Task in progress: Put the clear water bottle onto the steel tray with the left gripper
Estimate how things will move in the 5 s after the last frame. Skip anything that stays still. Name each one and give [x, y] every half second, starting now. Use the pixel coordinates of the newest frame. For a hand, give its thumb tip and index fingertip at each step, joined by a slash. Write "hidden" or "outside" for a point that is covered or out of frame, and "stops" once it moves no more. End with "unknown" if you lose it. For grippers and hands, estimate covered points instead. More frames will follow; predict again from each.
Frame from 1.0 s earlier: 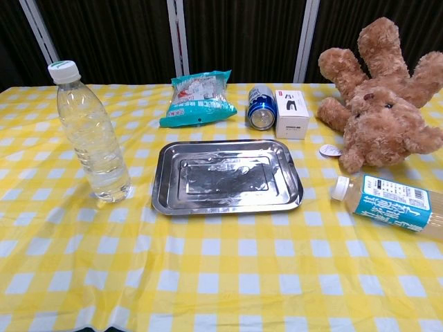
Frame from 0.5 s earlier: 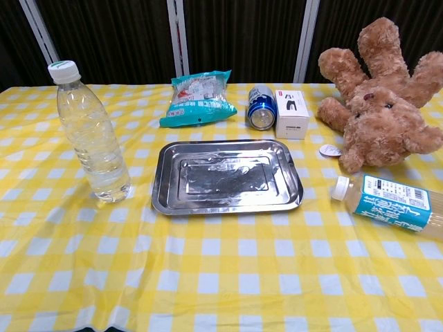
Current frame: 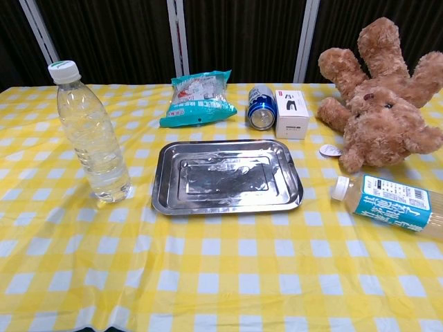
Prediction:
clear water bottle: [91, 134] [91, 134] [91, 134] [92, 135] [92, 133] [95, 113] [108, 57] [100, 17] [74, 66] [76, 12] [50, 34]
left robot hand: outside [26, 164]/[40, 112] [68, 167]/[76, 118] [99, 154]/[100, 118] [109, 148]/[111, 123] [112, 128]/[113, 105] [127, 85]/[129, 62] outside [89, 93]/[93, 72] outside [58, 20]/[58, 9]

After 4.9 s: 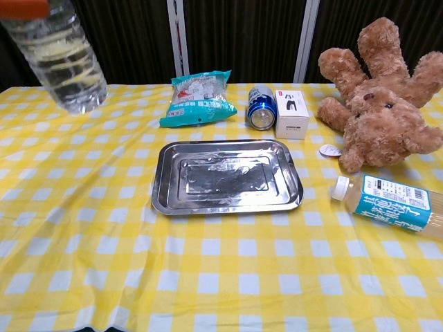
clear water bottle: [43, 26] [80, 63] [152, 59] [19, 47] [19, 55] [148, 67] [177, 83] [191, 113] [199, 120] [201, 127] [199, 126]
left robot hand: [48, 8]/[47, 0] [94, 67]/[102, 47] [169, 57]/[172, 35] [17, 33]/[23, 12] [13, 44]/[24, 24] [163, 73]/[165, 54] [196, 95]/[191, 76] [209, 123]/[203, 105] [216, 129]/[210, 109] [217, 144]/[214, 118] [192, 149]/[189, 100]

